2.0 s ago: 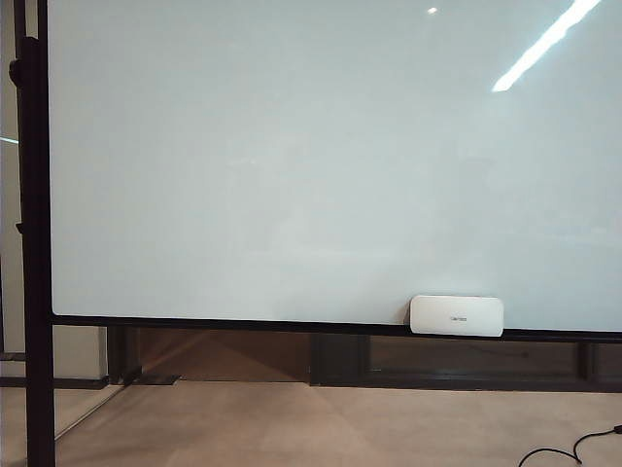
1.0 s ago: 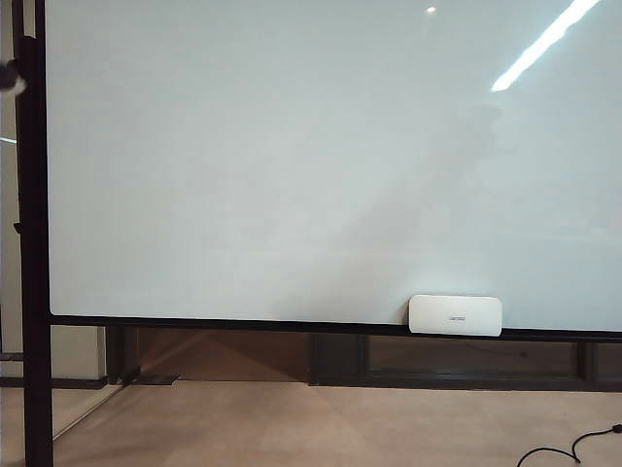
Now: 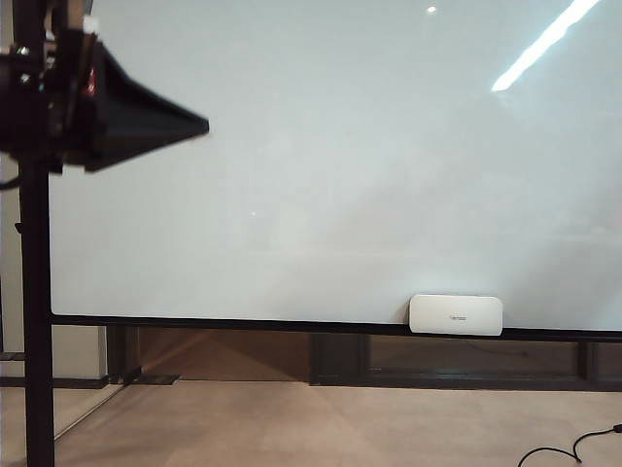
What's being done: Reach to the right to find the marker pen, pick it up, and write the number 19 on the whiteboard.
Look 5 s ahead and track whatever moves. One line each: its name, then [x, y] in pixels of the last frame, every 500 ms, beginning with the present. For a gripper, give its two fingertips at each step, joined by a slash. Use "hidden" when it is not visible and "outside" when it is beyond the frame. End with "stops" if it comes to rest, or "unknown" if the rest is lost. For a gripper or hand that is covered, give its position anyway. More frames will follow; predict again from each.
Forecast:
robot's left gripper: [227, 148]/[227, 148] [234, 132]/[234, 132] [234, 182]/[234, 182] [236, 224]/[236, 224] [234, 223]/[234, 223] [234, 216]/[234, 216] [247, 203]/[247, 203] [243, 212]/[243, 212] [243, 212]/[243, 212] [243, 212]/[243, 212] [243, 217]/[243, 217]

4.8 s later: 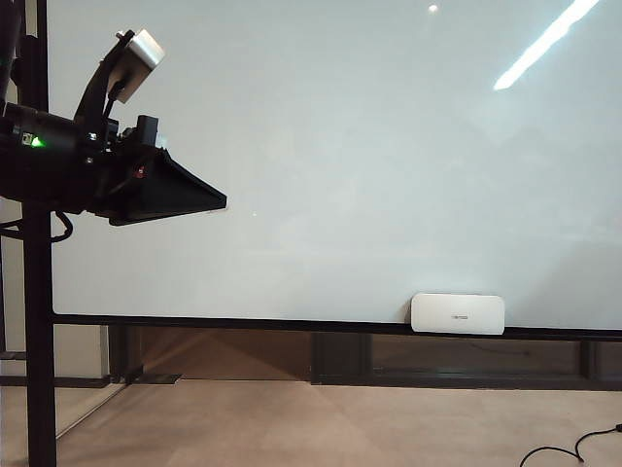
robot's left gripper: [243, 217]/[243, 217] [243, 217]/[243, 217] [242, 219]/[242, 219] [242, 223]/[242, 223] [242, 223]/[242, 223] [242, 223]/[242, 223] [242, 224]/[242, 224] [247, 219]/[247, 219] [293, 164]/[293, 164] [239, 28]/[239, 28] outside

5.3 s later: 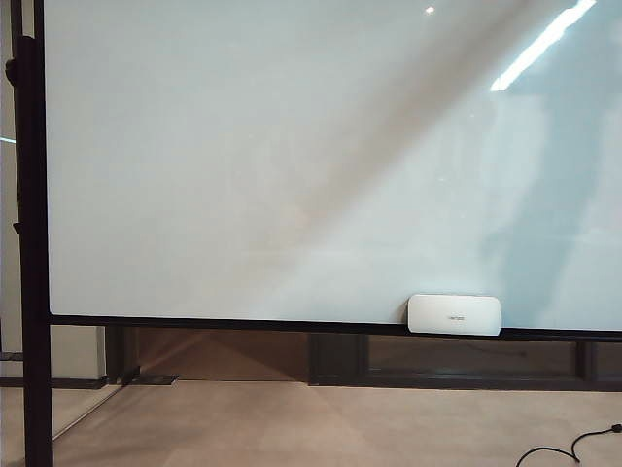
robot's right gripper: outside outside outside outside outside outside outside outside [327, 47]/[334, 46] outside outside

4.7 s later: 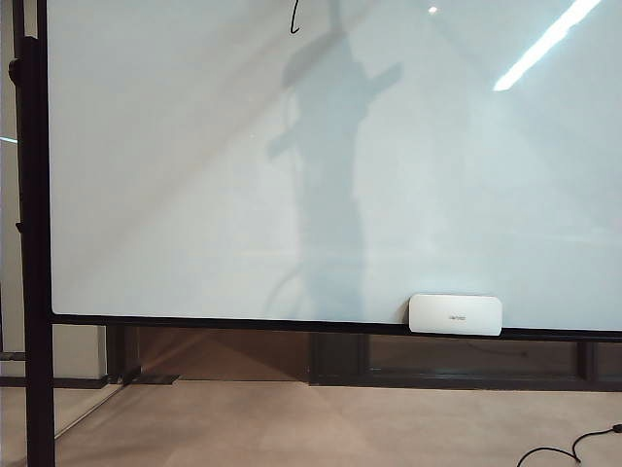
white marker pen: hidden hidden hidden hidden hidden hidden hidden hidden [355, 7] [369, 4] [391, 1]
robot's right gripper: outside outside outside outside outside outside outside outside [371, 18]/[379, 16] [389, 20]/[397, 18] [404, 8]/[412, 6]

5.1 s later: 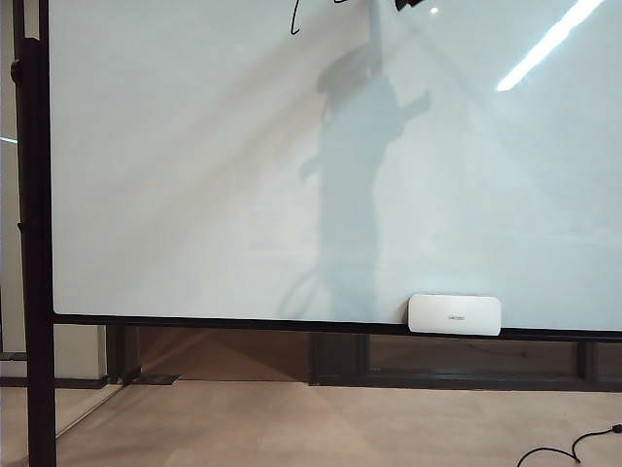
white marker pen: hidden hidden hidden hidden hidden hidden [383, 4] [380, 42] [380, 49] [375, 49] [364, 58]
robot's right gripper: [401, 1]/outside outside outside outside outside outside [398, 13]/[405, 11] [397, 67]/[404, 65] [394, 71]/[402, 69] [387, 70]/[394, 68] [376, 78]/[383, 77]

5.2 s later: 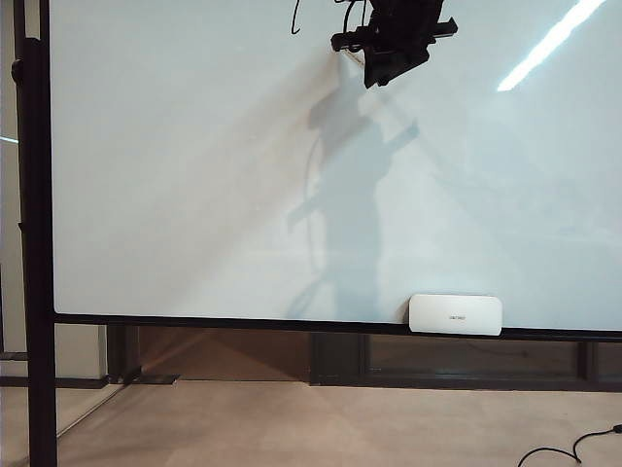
robot's right gripper: [372, 83]/[380, 82] [367, 77]/[374, 76] outside outside outside outside outside outside outside outside outside

